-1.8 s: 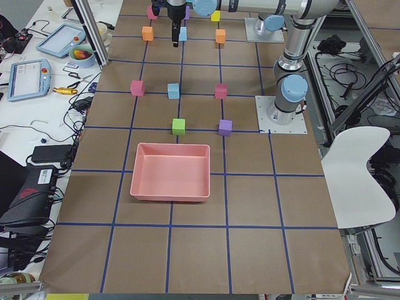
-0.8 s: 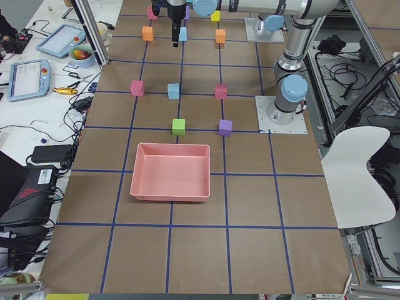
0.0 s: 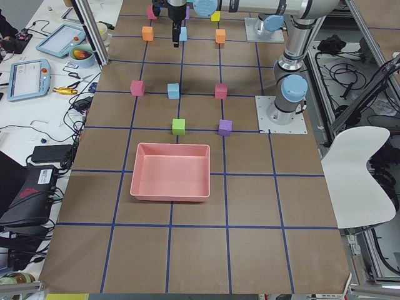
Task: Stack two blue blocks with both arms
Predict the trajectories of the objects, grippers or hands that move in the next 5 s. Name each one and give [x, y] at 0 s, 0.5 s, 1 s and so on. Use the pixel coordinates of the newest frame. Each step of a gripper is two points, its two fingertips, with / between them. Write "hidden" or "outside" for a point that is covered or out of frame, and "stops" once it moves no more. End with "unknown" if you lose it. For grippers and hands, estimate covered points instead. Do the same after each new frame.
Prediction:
light blue block: [182, 34] [182, 34] [182, 34] hidden hidden hidden hidden [156, 48] [157, 53] [158, 58] hidden
robot's left gripper: [177, 48]/[178, 35] [177, 48]/[178, 35] [177, 48]/[178, 36] [175, 54]/[177, 41] [171, 69]/[173, 57] [170, 80]/[172, 68] [171, 91]/[173, 79] [173, 95]/[175, 84] [172, 96]/[174, 85] [172, 95]/[173, 88] [166, 90]/[167, 85]
robot's right gripper: [178, 21]/[178, 13] [182, 30]/[181, 22] [181, 35]/[180, 27] [183, 37]/[183, 29] [184, 38]/[183, 33] [172, 31]/[173, 26] [161, 40]/[162, 35] [158, 54]/[159, 49] [159, 60]/[161, 55] [160, 63]/[162, 57] [160, 63]/[162, 57]

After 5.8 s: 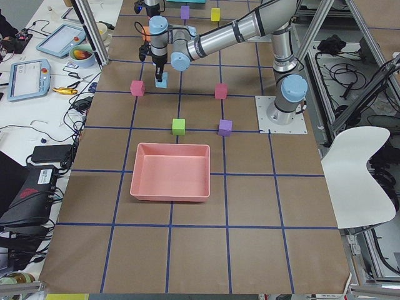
light blue block: [161, 80] [159, 67] [157, 55] [156, 49] stops
robot's left gripper: [160, 82]/[162, 76] [156, 67]/[157, 61] [155, 55]/[155, 49] [155, 51]/[156, 45] [156, 52]/[157, 46] [157, 53]/[157, 48] [157, 54]/[158, 45] [154, 49]/[157, 38] [159, 49]/[163, 38] [178, 49]/[180, 38] [189, 52]/[190, 40]
robot's right gripper: [155, 42]/[158, 33] [163, 9]/[165, 1] [182, 2]/outside outside outside outside stops

